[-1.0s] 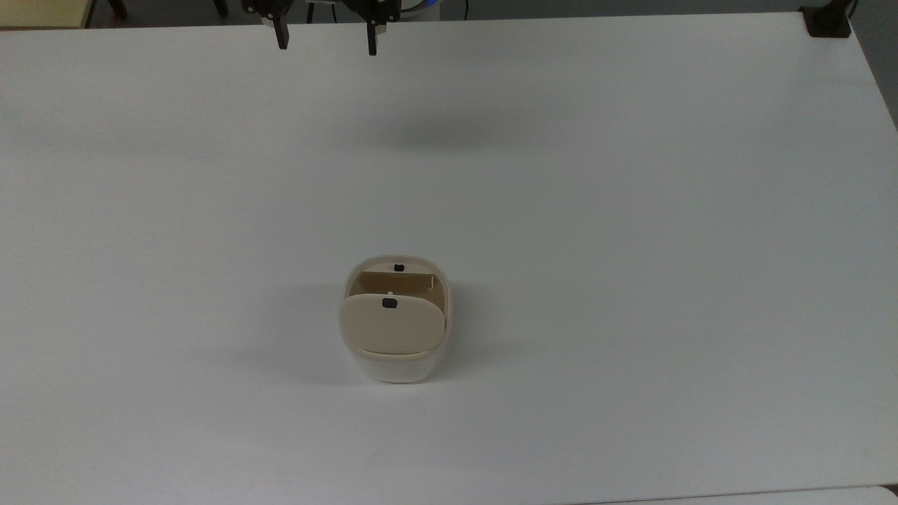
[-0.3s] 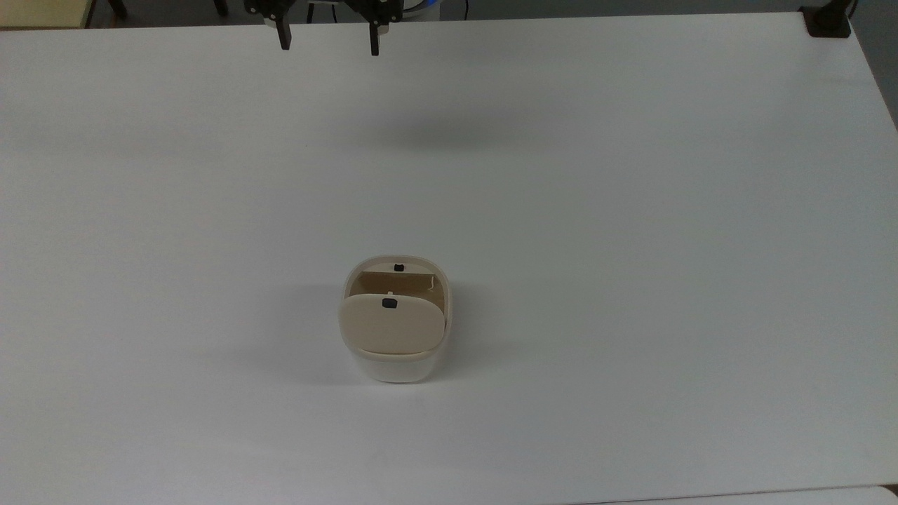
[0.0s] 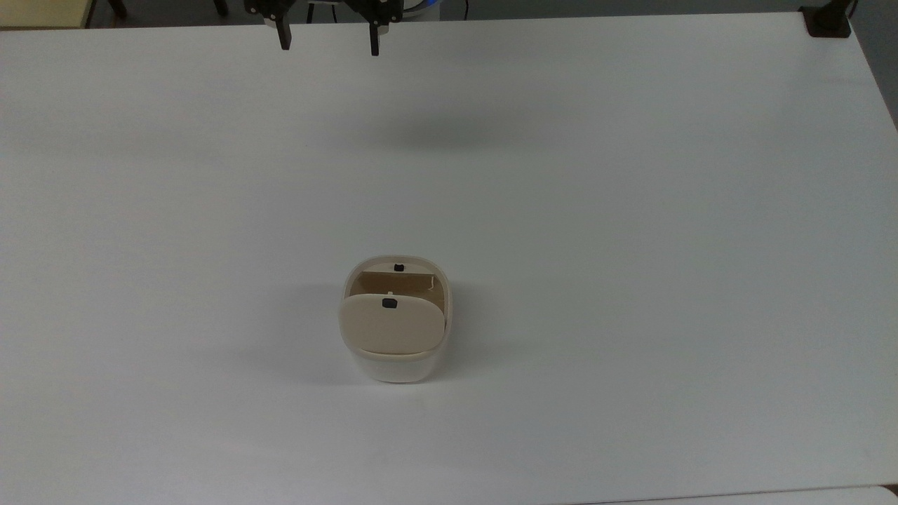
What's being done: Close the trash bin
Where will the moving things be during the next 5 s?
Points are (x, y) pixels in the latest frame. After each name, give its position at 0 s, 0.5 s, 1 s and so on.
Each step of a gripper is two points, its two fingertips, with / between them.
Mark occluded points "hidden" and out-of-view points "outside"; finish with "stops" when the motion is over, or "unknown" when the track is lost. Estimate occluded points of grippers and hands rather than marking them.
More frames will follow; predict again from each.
gripper: (291, 45)/(372, 50) (295, 45)/(376, 49) (297, 45)/(377, 49) (321, 86)/(392, 111) (352, 180)/(405, 216) (368, 259)/(382, 280) (377, 297)/(377, 298) (378, 311)/(378, 311) (388, 314)/(388, 315) stops

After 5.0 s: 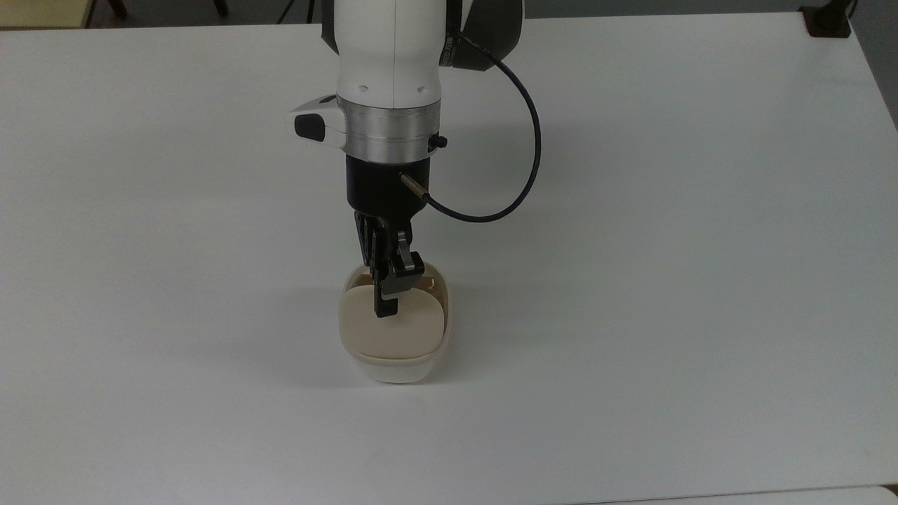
gripper: (386, 311)/(387, 312) (386, 300)/(386, 300) (385, 285)/(385, 285) (400, 281)/(400, 282) (409, 280)/(410, 280) (408, 278)/(408, 278) (382, 193)/(383, 194) (365, 73)/(394, 88) (330, 23)/(408, 33) (298, 30)/(378, 36) unknown

